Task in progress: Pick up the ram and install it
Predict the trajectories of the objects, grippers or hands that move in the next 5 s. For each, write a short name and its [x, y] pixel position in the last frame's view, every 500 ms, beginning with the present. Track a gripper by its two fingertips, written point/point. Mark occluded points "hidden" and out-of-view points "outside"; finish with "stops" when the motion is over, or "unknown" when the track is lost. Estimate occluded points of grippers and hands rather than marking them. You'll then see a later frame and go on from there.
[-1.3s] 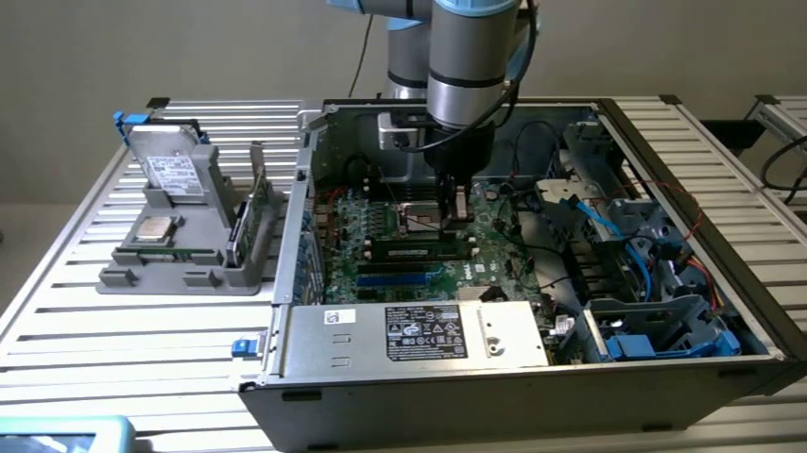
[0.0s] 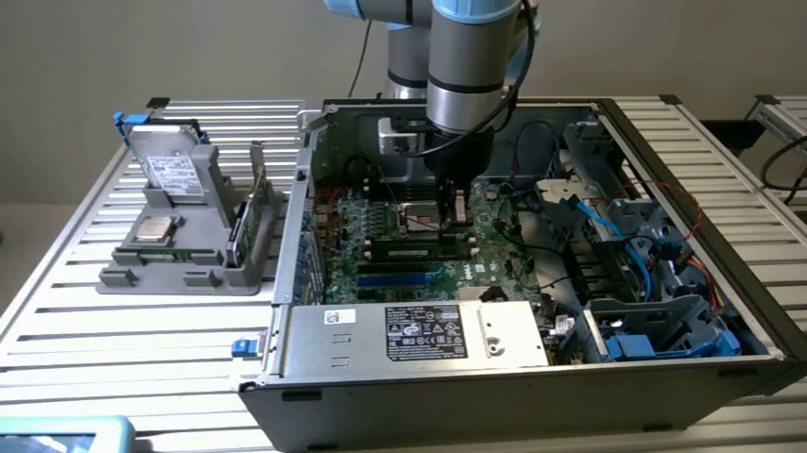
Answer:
gripper: [446, 244]/[446, 244] [445, 244]/[445, 244] [442, 239]/[442, 239] [427, 239]/[427, 239] [410, 240]/[410, 240] stops

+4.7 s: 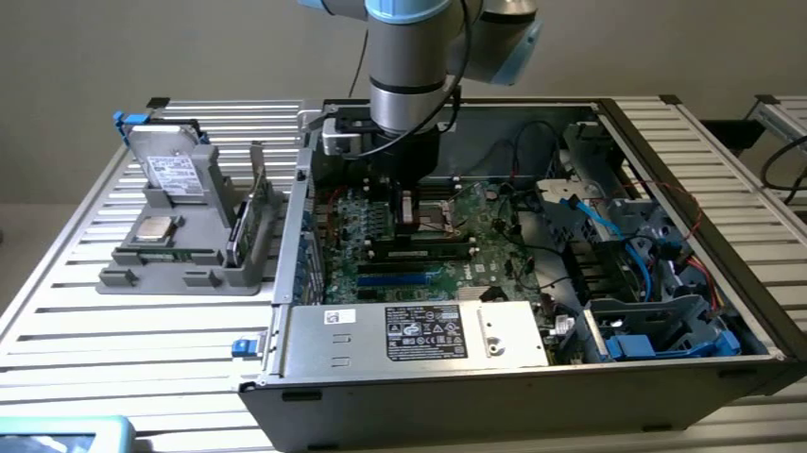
gripper: [402, 243]/[402, 244] [408, 239]/[408, 239] [419, 237]/[419, 237] [428, 235]/[428, 236] stops

